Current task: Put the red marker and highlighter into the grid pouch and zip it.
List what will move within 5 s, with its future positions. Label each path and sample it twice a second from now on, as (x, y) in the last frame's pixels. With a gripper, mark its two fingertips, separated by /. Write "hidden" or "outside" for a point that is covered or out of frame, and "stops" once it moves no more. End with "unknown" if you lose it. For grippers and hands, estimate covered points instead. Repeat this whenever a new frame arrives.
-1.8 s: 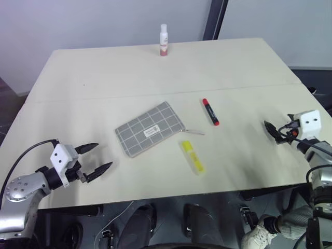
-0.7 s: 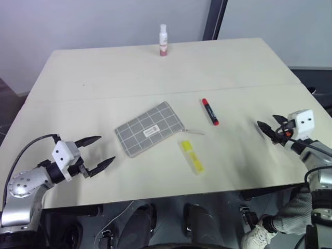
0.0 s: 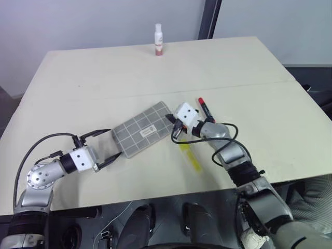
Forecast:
gray grid pouch: (145, 129) (145, 129) (145, 128) (145, 124) (146, 121) (148, 119) (152, 118) (154, 117) (154, 116) (155, 114) (161, 112)
yellow highlighter: (190, 155) (189, 155) (189, 155) (189, 155) (189, 155) (189, 155) (189, 155) (189, 155) (189, 155) (192, 156) (195, 136)
left gripper: (112, 129)/(122, 151) (120, 128)/(125, 152) (128, 132)/(127, 148) (131, 133)/(128, 142) (132, 132)/(129, 137) (135, 130)/(132, 135) (139, 127)/(136, 133) (141, 127)/(139, 132) (140, 127)/(137, 132) (142, 125)/(140, 130) (142, 121)/(141, 126)
right gripper: (165, 116)/(173, 114) (168, 120)/(175, 118) (171, 124)/(178, 119) (175, 129)/(185, 118) (178, 130)/(186, 120) (166, 131)/(169, 127) (147, 137)/(149, 133) (138, 143)/(141, 134) (181, 123)/(198, 104) (188, 175)/(199, 156) (194, 150)/(202, 136)

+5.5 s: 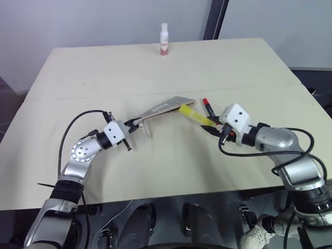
gray grid pouch: (166, 109) (166, 115) (167, 121) (168, 121) (166, 117) (165, 116) (167, 117) (168, 117) (167, 118) (169, 121) (170, 123)
yellow highlighter: (198, 117) (186, 121) (174, 126) (170, 125) hidden hidden hidden hidden hidden hidden hidden
red and black marker: (211, 112) (211, 112) (211, 112) (211, 112) (210, 112) (209, 112) (211, 108) (204, 118) (197, 126) (179, 126) hidden
left gripper: (142, 117)/(143, 122) (146, 122)/(146, 126) (152, 127)/(150, 132) (151, 126)/(149, 132) (149, 125)/(147, 130) (147, 124)/(145, 129) (149, 123)/(147, 128) (149, 122)/(147, 128) (148, 124)/(146, 129) (152, 126)/(149, 131) (153, 130)/(151, 135)
right gripper: (200, 126)/(206, 117) (187, 128)/(191, 121) (173, 131)/(175, 126) (178, 128)/(186, 113) (196, 116)/(206, 111) (206, 116)/(214, 114) (215, 118)/(221, 114) (212, 128)/(217, 122) (204, 134)/(208, 127) (184, 130)/(186, 125) (174, 137)/(178, 120)

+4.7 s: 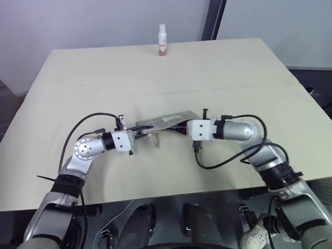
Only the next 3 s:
gray grid pouch: (170, 123) (171, 123) (177, 122) (182, 121) (180, 121) (180, 120) (178, 121)
left gripper: (154, 127)/(151, 132) (153, 132)/(150, 137) (161, 129)/(158, 134) (167, 125)/(163, 131) (165, 127)/(161, 133) (159, 123)/(159, 127) (143, 111)/(150, 131)
right gripper: (171, 129)/(172, 124) (176, 143)/(181, 117) (164, 160)/(174, 140) (149, 147)/(165, 134) (162, 141)/(165, 139) (201, 130)/(204, 127) (208, 147)/(217, 135)

